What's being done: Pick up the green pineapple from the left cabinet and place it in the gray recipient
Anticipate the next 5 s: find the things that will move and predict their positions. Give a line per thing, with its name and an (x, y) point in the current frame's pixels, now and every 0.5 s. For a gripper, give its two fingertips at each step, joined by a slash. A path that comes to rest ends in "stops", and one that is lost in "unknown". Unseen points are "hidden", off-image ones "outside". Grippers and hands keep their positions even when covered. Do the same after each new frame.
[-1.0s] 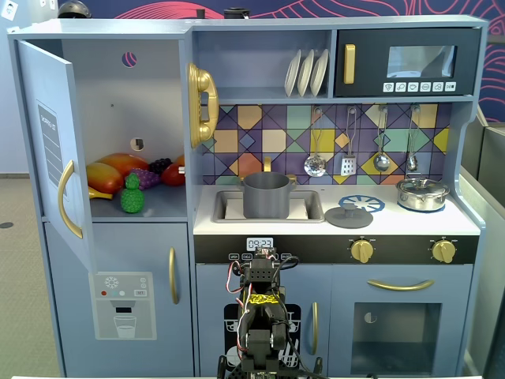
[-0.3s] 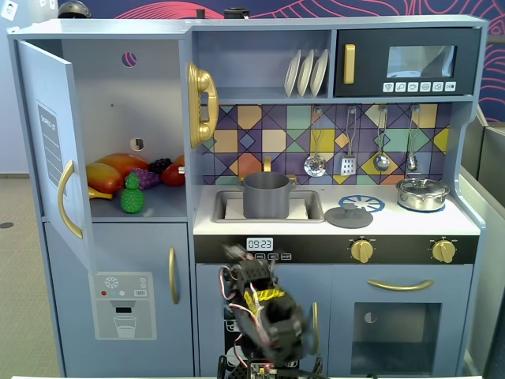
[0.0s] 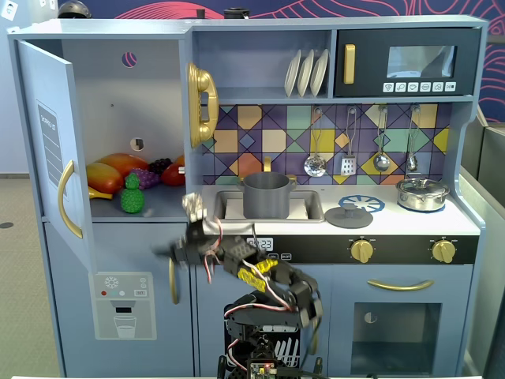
green toy pineapple: (132, 196) (132, 196) (132, 196) (132, 196) (132, 196) (125, 193) (205, 161) (249, 152) hidden (263, 196) (263, 196)
black robot gripper: (151, 252)/(156, 249) (124, 216)/(150, 206) (120, 206)/(153, 195) (112, 205)/(148, 192) (114, 200)/(143, 192) (111, 198)/(137, 190) (193, 171)/(216, 164) (238, 157)/(263, 157) (253, 169)/(277, 169) (257, 198)/(271, 198) (259, 220)/(268, 220)

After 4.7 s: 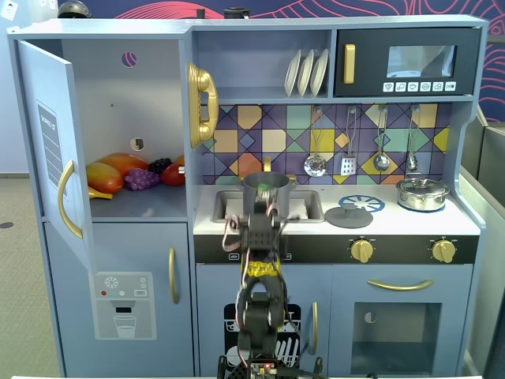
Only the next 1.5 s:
black robot gripper: (258, 209)/(269, 209) (259, 228)/(268, 228) (260, 246)/(267, 246) (261, 257)/(266, 257)

